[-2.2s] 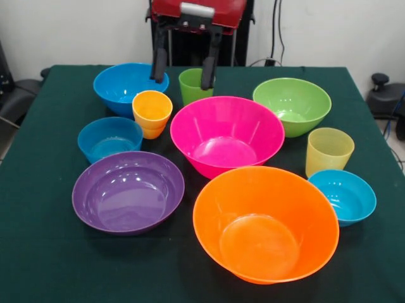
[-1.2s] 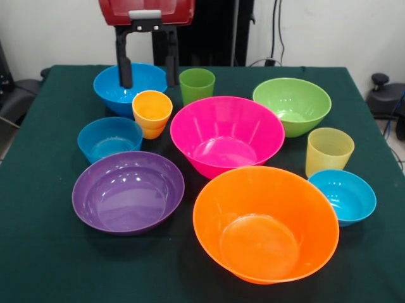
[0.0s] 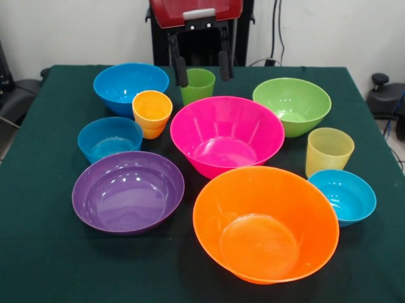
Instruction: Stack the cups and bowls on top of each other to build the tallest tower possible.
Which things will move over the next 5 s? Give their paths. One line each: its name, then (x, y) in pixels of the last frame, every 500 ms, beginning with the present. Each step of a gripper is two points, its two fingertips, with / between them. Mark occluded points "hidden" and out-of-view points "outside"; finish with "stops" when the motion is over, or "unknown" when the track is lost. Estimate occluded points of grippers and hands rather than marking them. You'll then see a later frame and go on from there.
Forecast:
gripper: (225, 80)/(192, 85) (233, 75)/(203, 80) (229, 75)/(200, 79) (222, 85)/(193, 89) (191, 93)/(162, 97) (166, 97)/(137, 100) (164, 105)/(136, 108) (168, 113)/(142, 117) (159, 120)/(133, 124) (141, 122)/(116, 125) (140, 124)/(115, 128)

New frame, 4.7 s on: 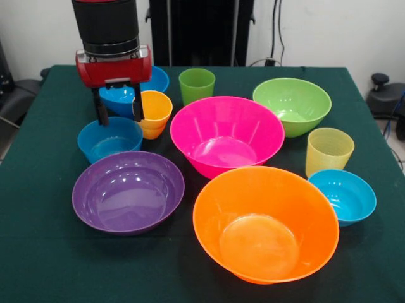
gripper: (139, 122)/(113, 126) (145, 127)/(120, 131) (156, 134)/(132, 139) (162, 139)/(140, 145) (167, 144)/(146, 149) (166, 147)/(144, 153) (152, 143)/(129, 148) (142, 128)/(118, 133) (147, 119)/(122, 124) (153, 115)/(130, 120) (154, 120)/(132, 126)

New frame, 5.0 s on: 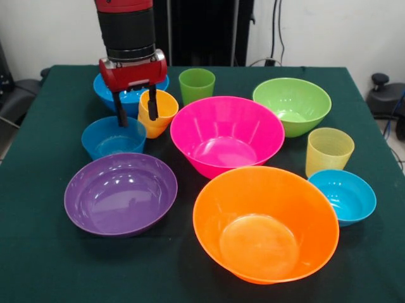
translucent blue bowl: (114, 141) (114, 141) (114, 141) (115, 141) (119, 143) (115, 149) (114, 149) (113, 149) (106, 140) (97, 128) (97, 110)
shallow purple bowl: (121, 195) (121, 195) (121, 195) (121, 195) (123, 206) (124, 210) stops
gripper: (154, 120)/(132, 126) (156, 129)/(136, 135) (159, 133)/(139, 139) (167, 136)/(148, 143) (166, 138)/(151, 143) (149, 139)/(149, 139) (147, 139)/(147, 139) (147, 139)/(147, 139) (141, 131)/(141, 131) (131, 114)/(131, 114) (130, 96)/(130, 96)

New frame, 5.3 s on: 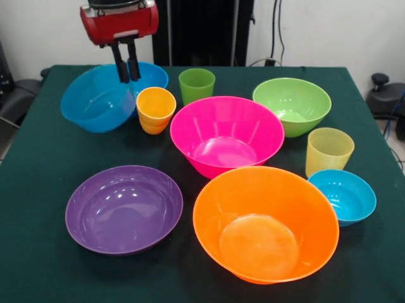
translucent blue bowl: (98, 98) (108, 69) (135, 54) (170, 43) (191, 46) (210, 63) (221, 81) (211, 85) (198, 92) (195, 98) (207, 100)
gripper: (134, 83)/(134, 83) (145, 53)/(145, 53) (172, 33)/(172, 33) (207, 15)/(207, 15) (227, 15)/(227, 15) (247, 36)/(247, 36) (255, 60)/(255, 60) (246, 65)/(246, 65) (228, 74)/(228, 74) (227, 81)/(227, 81) (240, 83)/(240, 83)

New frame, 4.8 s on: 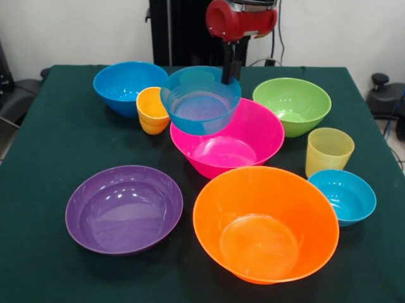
translucent blue bowl: (201, 100) (218, 100) (212, 101) (207, 105) (213, 106) (234, 101) (256, 93) (280, 82) (306, 72) (320, 65) (320, 67)
gripper: (233, 83)/(233, 83) (250, 82)/(250, 82) (245, 82)/(245, 82) (241, 87)/(241, 87) (244, 92)/(244, 92) (266, 86)/(266, 86) (294, 74)/(294, 74) (319, 58)/(319, 58) (346, 41)/(346, 41) (364, 23)/(364, 23) (360, 32)/(360, 32)

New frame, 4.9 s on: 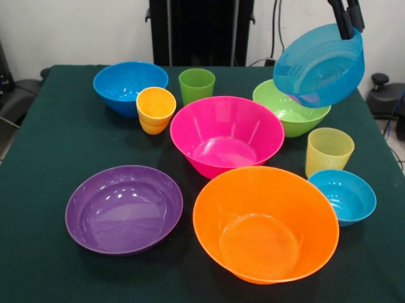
translucent blue bowl: (320, 66) (320, 73) (301, 83) (278, 89) (259, 93) (251, 153) (258, 203) stops
gripper: (361, 29)/(361, 29) (360, 39)/(360, 39) (344, 55)/(344, 55) (318, 62)/(318, 62) (296, 68)/(296, 68) (295, 69)/(278, 74) (286, 72)/(265, 78) (280, 76)/(258, 82) (275, 74)/(252, 80) (290, 85)/(266, 91) (317, 115)/(292, 120)

